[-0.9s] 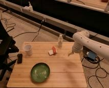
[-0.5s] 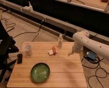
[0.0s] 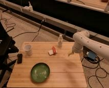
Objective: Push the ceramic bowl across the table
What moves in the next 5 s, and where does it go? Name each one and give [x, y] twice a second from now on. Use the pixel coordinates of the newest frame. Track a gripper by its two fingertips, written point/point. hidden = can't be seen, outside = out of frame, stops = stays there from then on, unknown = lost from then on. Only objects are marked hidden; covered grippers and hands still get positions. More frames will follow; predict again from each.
green ceramic bowl: [40, 73] [40, 73] [40, 73] [40, 73] [40, 73] [40, 73] [40, 73] [40, 73] [40, 73] [39, 73] [32, 77]
robot's right gripper: [70, 56]/[82, 57] [70, 56]/[82, 57] [72, 56]/[80, 57] [75, 57]/[77, 57] [75, 56]/[76, 56] [67, 59]/[67, 59] [56, 66]/[57, 66] [56, 67]/[57, 66] [53, 68]/[54, 68] [50, 68]/[50, 68] [41, 70]/[42, 70]

